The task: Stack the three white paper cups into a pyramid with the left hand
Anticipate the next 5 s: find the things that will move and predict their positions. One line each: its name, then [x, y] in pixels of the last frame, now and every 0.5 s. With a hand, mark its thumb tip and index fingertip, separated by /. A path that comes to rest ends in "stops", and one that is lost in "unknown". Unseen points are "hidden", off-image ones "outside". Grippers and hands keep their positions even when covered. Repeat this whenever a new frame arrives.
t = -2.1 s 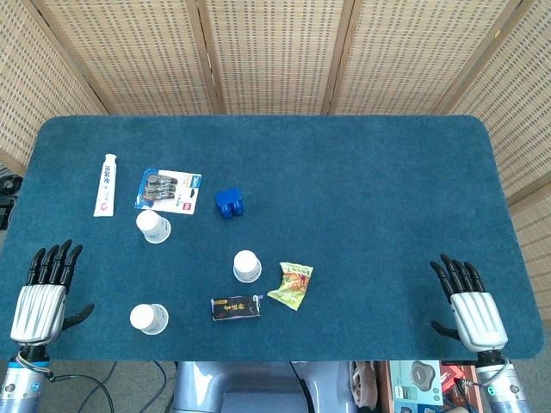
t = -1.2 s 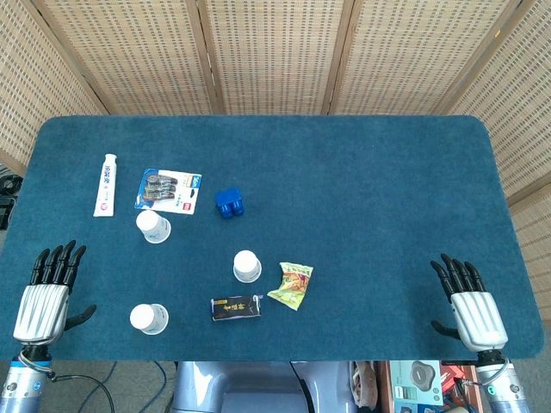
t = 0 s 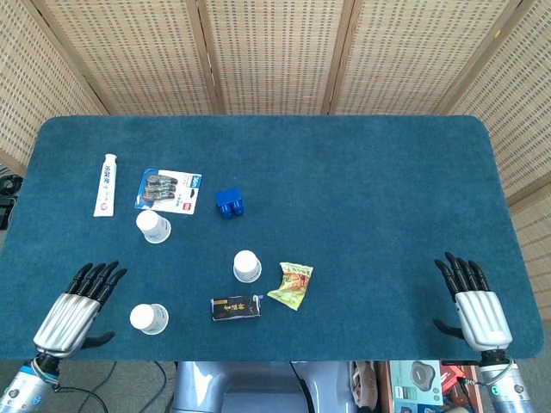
white paper cup: [149, 318] [149, 318] [149, 318] [150, 318] [151, 302] [152, 280] [163, 250] [182, 236] [181, 231] stops
left robot hand: [114, 334]/[127, 270] [122, 343]/[143, 288] [139, 336]/[156, 292] [146, 331]/[156, 300] [146, 316]/[152, 286] [147, 295]/[152, 265] [159, 262]/[164, 233] [179, 247]/[183, 219] [179, 241]/[183, 214] [179, 240]/[184, 206] [183, 245]/[193, 200]
right robot hand: [434, 321]/[435, 260] [435, 320]/[437, 260] [436, 320]/[437, 259] [436, 320]/[438, 259] [436, 319]/[439, 259] [437, 318]/[440, 258] [439, 317]/[444, 256] [443, 315]/[449, 254] stops

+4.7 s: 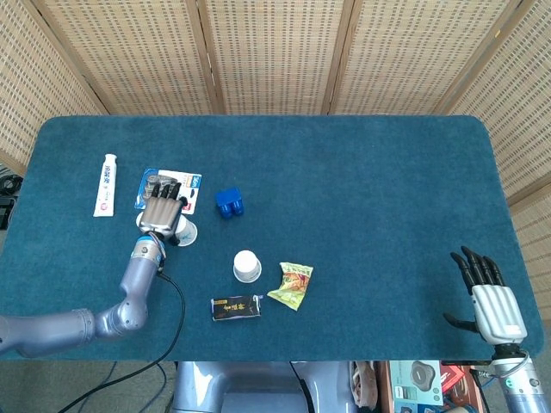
white paper cup: [247, 266] [247, 266] [247, 266] [247, 266] [247, 266] [246, 267] [244, 262] [224, 238] [178, 219] [161, 212] [163, 214]
left robot hand: [179, 242]/[186, 202] [186, 247]/[198, 198] [200, 255]/[220, 201] [224, 271]/[247, 221] [233, 278]/[256, 233] [238, 281]/[254, 245] [237, 275]/[251, 245] [217, 252]/[227, 221] [174, 233]/[176, 201] [158, 226]/[158, 194] [159, 227]/[159, 196]

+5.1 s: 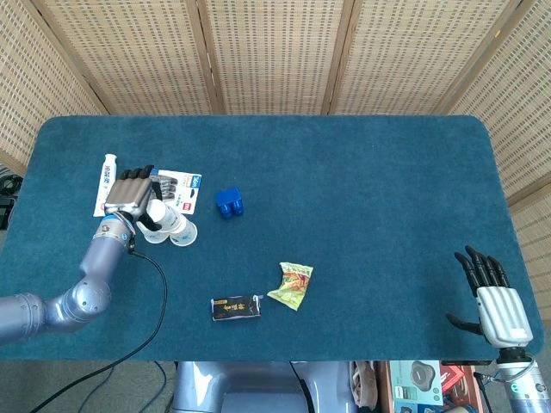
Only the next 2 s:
left robot hand: [160, 227]/[159, 197] [157, 225]/[158, 180] [158, 220]/[159, 163] [159, 246]/[168, 180] [123, 284]/[121, 222]

